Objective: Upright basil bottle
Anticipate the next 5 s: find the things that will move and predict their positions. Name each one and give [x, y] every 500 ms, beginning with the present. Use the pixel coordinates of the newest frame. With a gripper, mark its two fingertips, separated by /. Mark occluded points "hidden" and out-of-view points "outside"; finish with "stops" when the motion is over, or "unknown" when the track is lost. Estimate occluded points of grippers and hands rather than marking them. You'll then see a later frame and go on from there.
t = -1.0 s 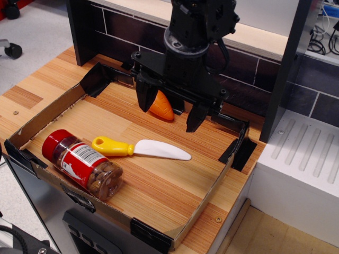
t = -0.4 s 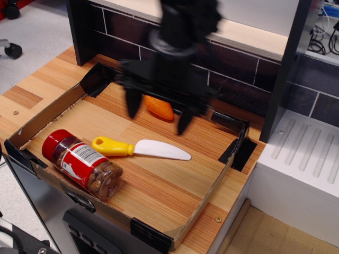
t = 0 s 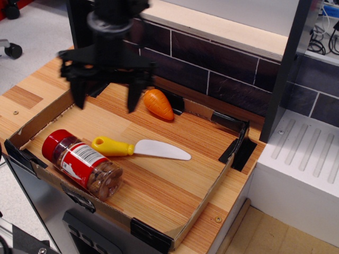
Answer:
spice bottle with red cap: [83, 165] [83, 165] [83, 165] [83, 165] [83, 165] [82, 165] [82, 165] [80, 155] [73, 139] [74, 135] [74, 135]
black robot gripper: [81, 108]/[131, 112] [49, 122]/[93, 107] [44, 138]/[83, 115] [42, 149]/[79, 126] [34, 156]/[72, 133] [38, 160]/[76, 138] [40, 159]/[76, 139] [38, 145]/[76, 125] [45, 131]/[86, 110] [61, 146]/[111, 125] [58, 139]/[110, 120]

